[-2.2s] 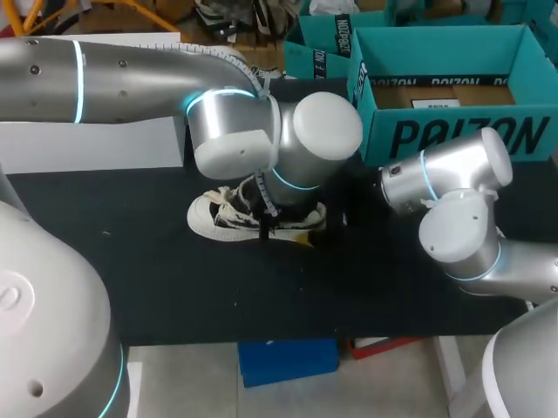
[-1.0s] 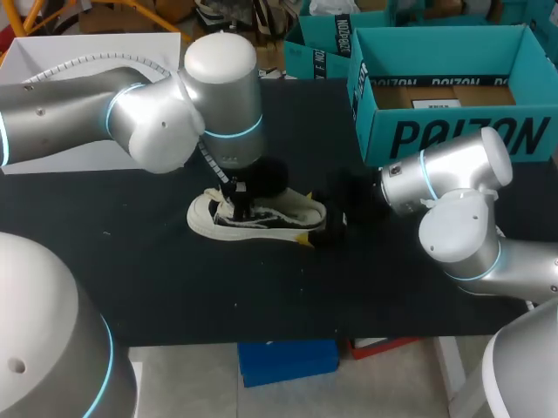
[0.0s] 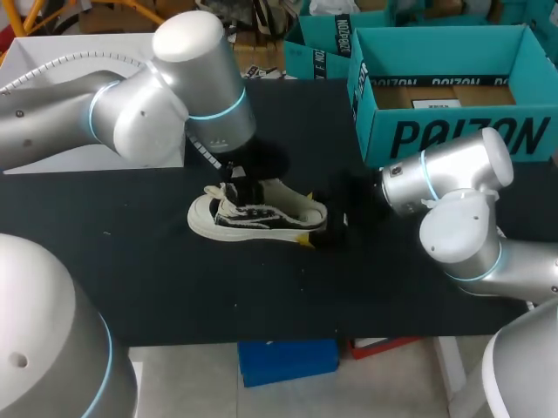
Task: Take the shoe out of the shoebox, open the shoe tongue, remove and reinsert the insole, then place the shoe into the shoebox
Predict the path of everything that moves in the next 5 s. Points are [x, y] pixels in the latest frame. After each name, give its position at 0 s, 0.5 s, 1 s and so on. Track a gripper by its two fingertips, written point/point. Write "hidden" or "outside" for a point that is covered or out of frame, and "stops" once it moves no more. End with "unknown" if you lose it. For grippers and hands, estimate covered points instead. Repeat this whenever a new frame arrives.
robot's left gripper: [263, 210]/[263, 210] [262, 205]/[262, 205] [266, 197]/[266, 197] [267, 199]/[267, 199] [275, 210]/[275, 210] [265, 197]/[265, 197] [268, 198]/[268, 198] [266, 209]/[266, 209] [264, 220]/[264, 220] [267, 232]/[267, 232] [270, 235]/[270, 237]

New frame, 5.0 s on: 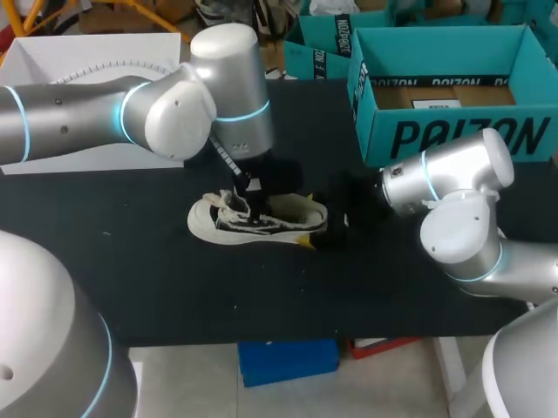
robot's left gripper: [270, 235]/[270, 237] [269, 231]/[268, 238] [262, 225]/[261, 237] [261, 223]/[260, 233] [258, 224]/[258, 231] [260, 224]/[260, 224] [266, 222]/[266, 223] [268, 224]/[268, 226] [293, 213]/[290, 230] [310, 214]/[307, 230] [310, 219]/[310, 223]

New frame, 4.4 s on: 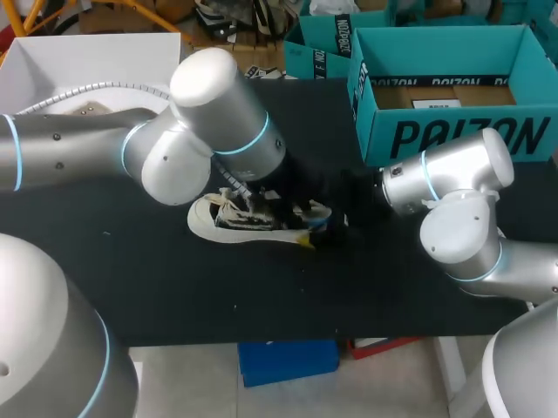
blue and white insole: [270, 216] [271, 215] [274, 209] [280, 194] [285, 180] [287, 164] [284, 146] [281, 129] [277, 119] stops
robot's left gripper: [308, 215]/[305, 231] [310, 219]/[309, 223] [306, 213]/[306, 216] [309, 183]/[308, 186] [295, 141]/[293, 144] [293, 141]/[291, 144] [283, 105]/[281, 106] [276, 77]/[274, 78] [268, 67]/[266, 68] stops
robot's right gripper: [297, 240]/[300, 211] [297, 240]/[300, 211] [297, 240]/[300, 211] [297, 240]/[300, 211] [297, 240]/[300, 211] [297, 240]/[300, 211] [297, 240]/[300, 211] [297, 240]/[300, 211] [297, 240]/[300, 211] [304, 239]/[306, 207] [318, 220]/[319, 188]

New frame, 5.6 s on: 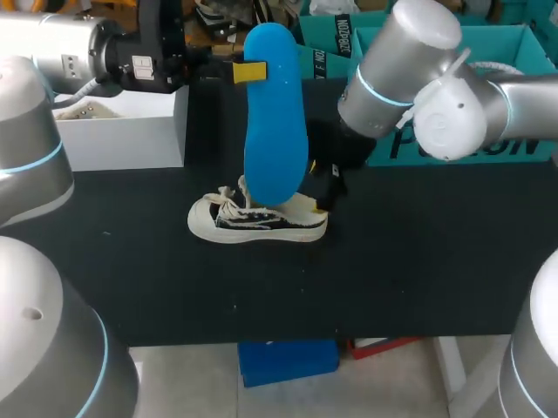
robot's right gripper: [313, 211]/[313, 178] [305, 210]/[304, 177] [302, 210]/[302, 178] [309, 212]/[310, 178] [320, 216]/[322, 181] [321, 222]/[325, 187] [321, 224]/[325, 189] [322, 223]/[325, 188] [320, 208]/[322, 174] [302, 203]/[301, 172] [287, 208]/[288, 178]

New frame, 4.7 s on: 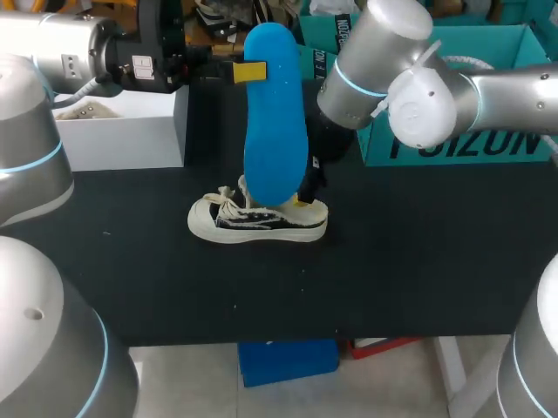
black and white canvas shoe: [258, 217] [258, 217] [258, 217] [258, 217] [266, 206] [280, 188] [291, 174] [289, 175] [286, 179] [283, 194] [282, 205]
robot's right gripper: [295, 205]/[295, 174] [282, 210]/[283, 180] [270, 212]/[272, 183] [269, 209]/[270, 194] [269, 201]/[269, 201] [282, 180]/[282, 180] [307, 158]/[307, 157] [311, 160]/[311, 160] [302, 180]/[302, 180] [298, 199]/[299, 199] [296, 210]/[303, 210]

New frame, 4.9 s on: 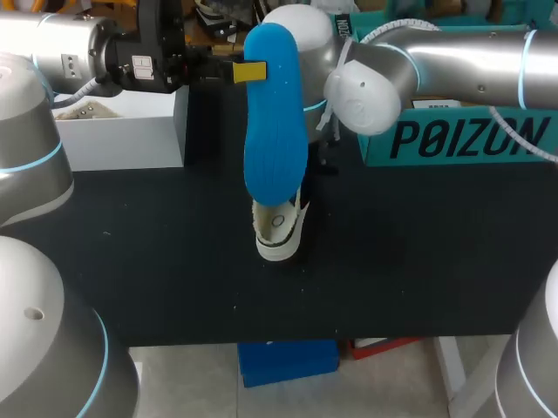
robot's left gripper: [267, 68]/[265, 69] [267, 68]/[265, 69] [267, 68]/[265, 69] [267, 68]/[265, 69] [267, 68]/[265, 69] [267, 68]/[265, 69] [267, 68]/[265, 69] [267, 68]/[265, 69] [267, 68]/[265, 69] [276, 79]/[275, 81] [278, 123]/[277, 127]
robot's right gripper: [298, 207]/[300, 207] [295, 207]/[327, 207] [304, 184]/[347, 192] [320, 157]/[359, 175] [329, 150]/[362, 177] [330, 142]/[357, 173] [330, 135]/[347, 170] [323, 136]/[333, 169] [319, 145]/[324, 177] stops

